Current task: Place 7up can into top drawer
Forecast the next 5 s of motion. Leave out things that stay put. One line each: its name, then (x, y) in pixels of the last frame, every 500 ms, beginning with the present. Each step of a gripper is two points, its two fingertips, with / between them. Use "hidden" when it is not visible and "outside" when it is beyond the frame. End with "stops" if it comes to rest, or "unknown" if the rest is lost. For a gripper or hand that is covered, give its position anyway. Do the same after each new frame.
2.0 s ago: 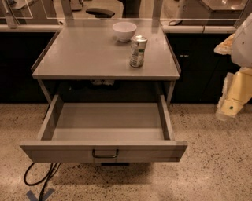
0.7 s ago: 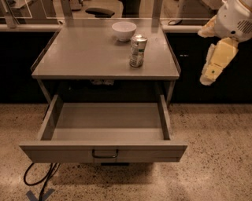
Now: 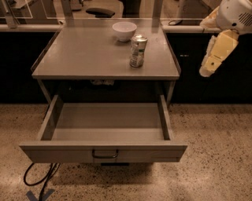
robot gripper: (204, 73)/(201, 24) (198, 71)/(199, 26) (191, 60)/(202, 22) (179, 58)/(189, 27) (171, 54)/(180, 23) (162, 51)/(169, 20) (159, 52)/(163, 23) (152, 56)/(156, 29) (145, 58)/(149, 33) (138, 59)/(144, 36) (130, 60)/(138, 40)

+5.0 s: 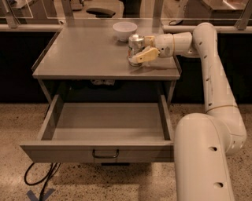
7up can: (136, 50) (134, 52) (134, 53) (134, 54) (134, 57) (144, 45) (150, 37) (150, 48) (152, 66) (139, 94) (132, 105)
robot gripper: (130, 60)/(138, 40) (130, 55)/(133, 43) (130, 54)/(133, 43) (130, 56)/(133, 44) (130, 59)/(132, 46) (138, 48)/(143, 33) (143, 41)/(149, 24) (143, 53)/(149, 35) (146, 72)/(152, 51) (134, 101)/(138, 81) (127, 111)/(131, 92)

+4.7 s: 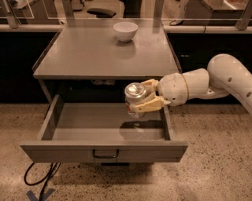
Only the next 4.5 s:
7up can: (136, 100) (130, 107) (123, 114) (117, 119) (118, 119) (120, 115) (120, 117) (119, 120) stops
robot gripper: (131, 108)/(135, 88) (125, 113)/(129, 95) (118, 120)/(121, 102) (112, 125)/(115, 107) (112, 124)/(115, 107) (114, 120)/(117, 105) (113, 122)/(117, 107) (113, 124)/(116, 110) stops

